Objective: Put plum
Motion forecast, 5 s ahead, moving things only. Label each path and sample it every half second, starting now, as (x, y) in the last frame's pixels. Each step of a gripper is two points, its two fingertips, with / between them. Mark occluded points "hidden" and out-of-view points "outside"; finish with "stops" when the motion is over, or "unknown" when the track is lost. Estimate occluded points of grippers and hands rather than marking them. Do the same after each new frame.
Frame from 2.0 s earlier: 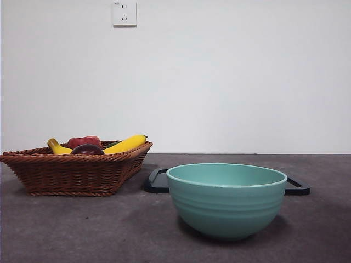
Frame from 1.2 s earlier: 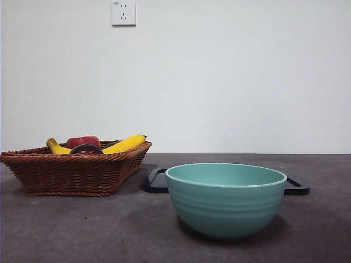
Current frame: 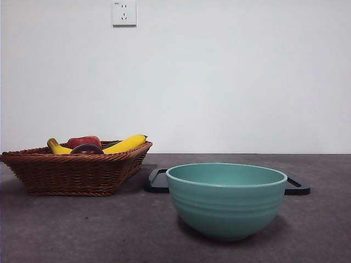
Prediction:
dark red plum: (87, 162) (87, 162) (87, 162) (87, 162) (87, 162) (87, 162) (87, 162) (110, 85) (185, 84) (218, 161) (221, 187)
left gripper: outside outside outside (23, 57)/(64, 31) (64, 110)/(104, 102) (69, 150)/(106, 147) (70, 159)/(104, 157) (92, 83)/(127, 80) (161, 84)/(207, 75) (196, 157)/(242, 159) (200, 181)/(247, 188)

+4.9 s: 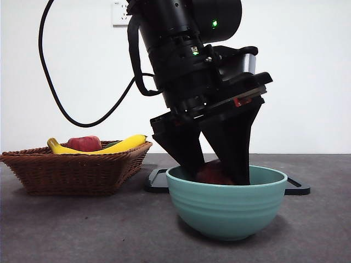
dark red plum: (220, 187) (222, 190) (225, 192) (227, 193) (227, 193) (227, 193) (227, 193) (227, 193) (224, 189) (230, 131) (227, 136)
teal bowl: (227, 201) (227, 201) (227, 201) (227, 201) (227, 201) (227, 201) (227, 201) (227, 201) (224, 196) (228, 136) (225, 140)
left gripper: (200, 181)/(246, 188) (201, 178)/(250, 187) (185, 94)/(228, 83) (132, 27)/(166, 10) (60, 46)/(89, 7) (44, 71)/(73, 10) stops
right gripper: outside outside outside outside outside (319, 2)/(349, 40) (278, 91)/(312, 114) (252, 169)/(280, 173) (253, 179)/(265, 177) (256, 125)/(263, 125) (250, 131)/(255, 132)

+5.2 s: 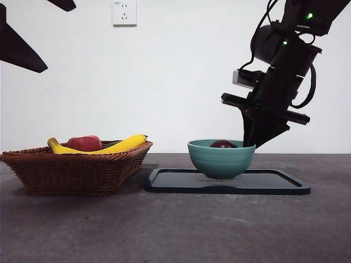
left gripper: (44, 70)/(73, 9) (44, 70)/(73, 9) (44, 70)/(73, 9) (46, 69)/(75, 8) (52, 64)/(80, 4) (76, 56)/(102, 3) (150, 56)/(183, 26) (193, 107)/(225, 92) (203, 146)/(236, 140) (205, 158)/(237, 155) (209, 158)/(235, 157)
right gripper: (246, 150)/(251, 151) (240, 152)/(256, 157) (271, 26)/(288, 34) (307, 22)/(327, 42) (316, 23)/(335, 45) stops

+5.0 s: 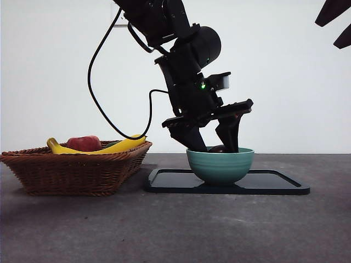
dark red plum: (220, 159) (215, 106) (156, 0) hidden (84, 107) (91, 152) (92, 161) stops
left gripper: (209, 158)/(235, 157) (203, 109)/(230, 102) outside outside (68, 103)/(102, 104) (78, 147)/(107, 149) (76, 152)/(107, 152) (65, 113)/(101, 103) (52, 46)/(86, 16) (43, 35)/(76, 0) (42, 36)/(74, 0)
right gripper: (318, 24)/(336, 47) (319, 21)/(337, 43) (324, 5)/(341, 28) (323, 5)/(341, 28) (323, 4)/(341, 28) (323, 4)/(341, 28) (323, 4)/(341, 28) (323, 4)/(341, 28) (323, 4)/(341, 28) (320, 7)/(339, 31) (288, 38)/(310, 55)

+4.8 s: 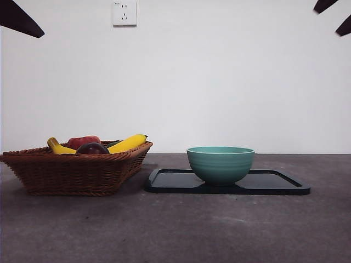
teal bowl: (220, 165) (220, 165) (220, 165) (221, 165) (224, 131) (222, 110) (222, 152) (225, 196) (224, 200) stops
right gripper: (316, 11)/(338, 34) (255, 71)/(277, 82) (242, 132)/(262, 138) (242, 153)/(253, 154) (250, 119)/(255, 120) (251, 94)/(259, 94) (252, 133)/(262, 131) (256, 178)/(266, 173) (247, 159)/(273, 163) (280, 35)/(307, 38) outside

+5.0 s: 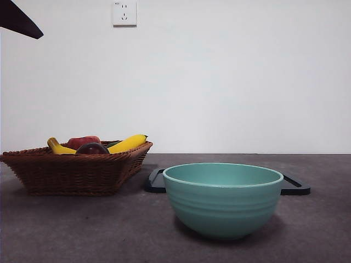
left gripper: (41, 37)/(73, 0) (48, 22)/(59, 1) (52, 15)/(56, 9) (52, 15)/(56, 9) (53, 14)/(56, 8) outside outside outside outside outside outside

